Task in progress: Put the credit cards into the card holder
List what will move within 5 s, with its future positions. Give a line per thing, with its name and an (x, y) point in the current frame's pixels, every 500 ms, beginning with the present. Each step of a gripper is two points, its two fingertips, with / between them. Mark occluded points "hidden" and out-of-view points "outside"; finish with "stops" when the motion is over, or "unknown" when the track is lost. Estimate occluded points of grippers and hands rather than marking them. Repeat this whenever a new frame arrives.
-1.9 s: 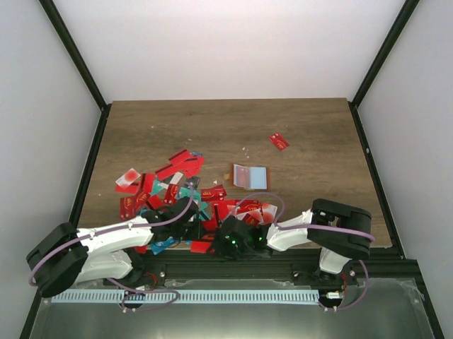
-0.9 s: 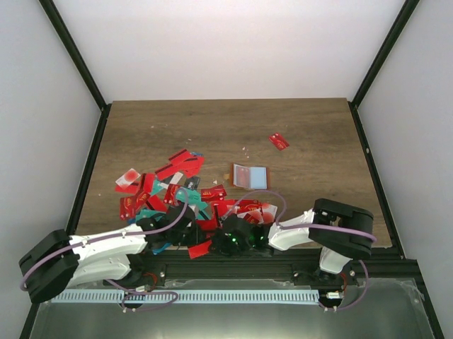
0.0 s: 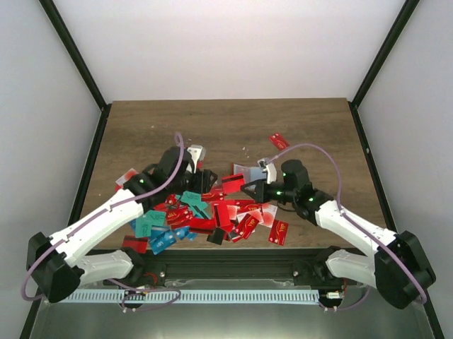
red card with black stripe: (233, 184) (224, 197) (220, 206) (222, 200) (237, 184) (244, 173) (243, 174) (244, 174) (245, 174) stops
robot's left gripper: (203, 175)/(217, 178) (212, 183)/(223, 193) (216, 196)/(219, 201) (219, 204)/(219, 204) (235, 182)/(235, 182) (244, 169)/(244, 169) (242, 171)/(242, 171) (243, 172)/(243, 172) (245, 172)/(245, 172) stops
robot's right gripper: (241, 188)/(241, 188) (235, 197)/(235, 197) (231, 207)/(231, 206) (231, 206)/(231, 206) (258, 170)/(267, 172) (265, 166)/(273, 170) (264, 172)/(271, 175) (263, 173)/(270, 176) (260, 172)/(267, 175) stops

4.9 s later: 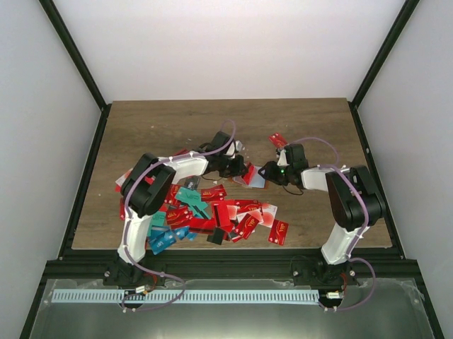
red card with black stripe: (248, 174) (249, 172) (250, 174) (251, 176) (252, 178) (251, 179) (253, 179) (256, 180) (259, 180) stops
robot's left gripper: (247, 171)/(247, 171) (248, 169)/(248, 169) (247, 172)/(247, 172) (247, 176)/(248, 175) (248, 179)/(252, 177) (242, 180)/(252, 177) (245, 180)/(254, 179) (247, 180)/(255, 180) (251, 181)/(258, 181) stops
robot's right gripper: (259, 171)/(265, 174) (259, 172)/(265, 174) (261, 174)/(265, 176) (263, 177)/(264, 177) (263, 177)/(264, 178) (262, 178)/(263, 179) (262, 178)/(263, 179) (261, 177)/(264, 178) (268, 171)/(274, 174) (273, 178)/(274, 178) (271, 174)/(271, 174)

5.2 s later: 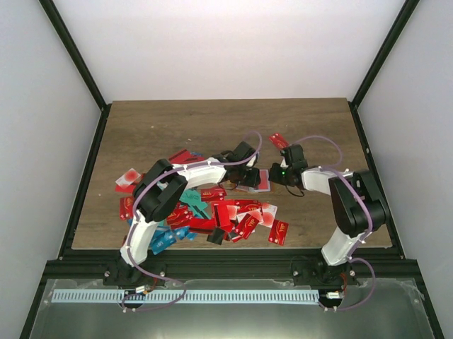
robot's left gripper: (252, 181)/(259, 182) (250, 181)/(257, 182) (255, 180)/(255, 180) (254, 182)/(254, 182) (254, 182)/(254, 182) (254, 182)/(254, 182) (252, 181)/(253, 181) (239, 171)/(239, 171) (218, 178)/(220, 178) (199, 200)/(206, 200) (204, 213)/(210, 214)
robot's right gripper: (271, 174)/(272, 174) (267, 169)/(270, 170) (262, 173)/(265, 174) (261, 175)/(267, 177) (263, 174)/(270, 177) (261, 176)/(268, 179) (257, 176)/(263, 178) (242, 173)/(247, 175) (233, 173)/(240, 174) (233, 185)/(241, 186) (248, 206)/(259, 207)

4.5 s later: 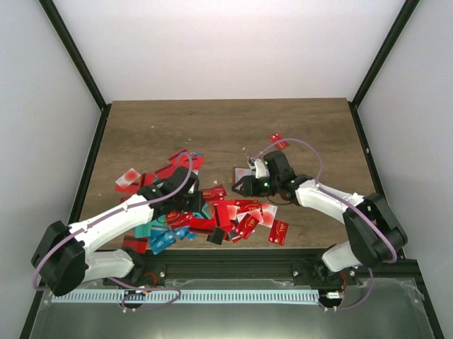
red VIP card: (246, 225) (246, 225) (246, 225) (246, 225) (247, 226) (250, 227) (251, 225) (252, 218) (250, 190) (241, 180) (240, 181)
robot's left gripper: (199, 202)/(205, 202) (206, 213)/(212, 214) (231, 218)/(236, 219) (236, 222)/(241, 223) (240, 223)/(244, 224) (244, 227)/(248, 228) (244, 226)/(247, 227) (236, 212)/(240, 213) (222, 183)/(227, 184) (230, 181)/(232, 184) (233, 180)/(234, 181)
robot's right gripper: (233, 188)/(241, 189) (249, 208)/(260, 210) (255, 227)/(265, 232) (253, 227)/(262, 233) (249, 224)/(257, 229) (250, 225)/(255, 229) (254, 226)/(254, 226) (255, 220)/(255, 221) (253, 189)/(253, 189) (245, 182)/(245, 181) (244, 183)/(244, 183)

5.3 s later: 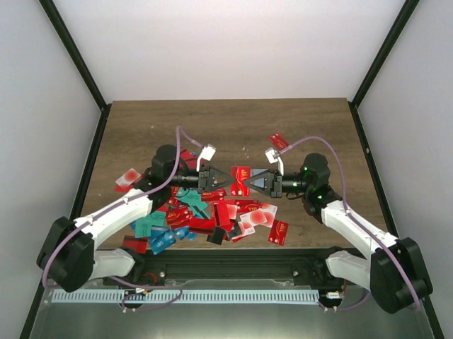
red VIP card: (241, 181) (247, 173) (250, 169) (248, 170) (248, 171) (249, 172) (250, 174) (251, 176) (252, 180) (256, 181) (259, 181)
robot's left gripper: (235, 181)/(235, 181) (242, 173)/(242, 173) (246, 168)/(246, 168) (243, 170)/(243, 170) (244, 170)/(244, 170) (246, 171)/(246, 171) (246, 172)/(246, 172) (247, 175)/(247, 175) (250, 179)/(250, 179) (252, 181)/(252, 181) (254, 180)/(254, 180)
robot's right gripper: (244, 183)/(244, 183) (256, 163)/(261, 163) (268, 165)/(277, 171) (267, 171)/(276, 177) (267, 172)/(275, 178) (268, 173)/(275, 178) stops

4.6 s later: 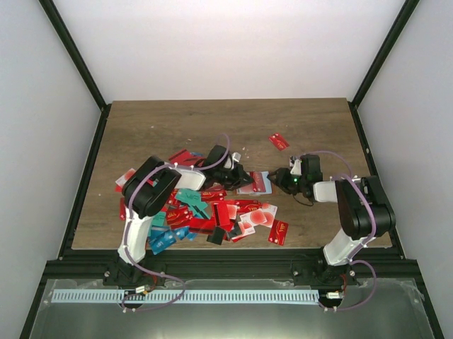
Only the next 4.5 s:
brown card holder with clear sleeves: (254, 183) (253, 182) (253, 182) (253, 182) (253, 183) (248, 184) (243, 184) stops
robot's left gripper: (253, 181)/(253, 181) (255, 180)/(255, 180) (256, 180)/(256, 180) (257, 181)/(257, 181) (255, 182)/(258, 181) (249, 183)/(257, 181) (239, 178)/(252, 177) (244, 179)/(244, 179) (244, 184)/(244, 184) (245, 187)/(245, 187)
robot's right gripper: (268, 176)/(275, 181) (268, 176)/(275, 181) (268, 176)/(274, 181) (268, 177)/(274, 181) (268, 177)/(274, 181) (270, 178)/(276, 183) (267, 177)/(274, 181) (257, 180)/(263, 184) stops

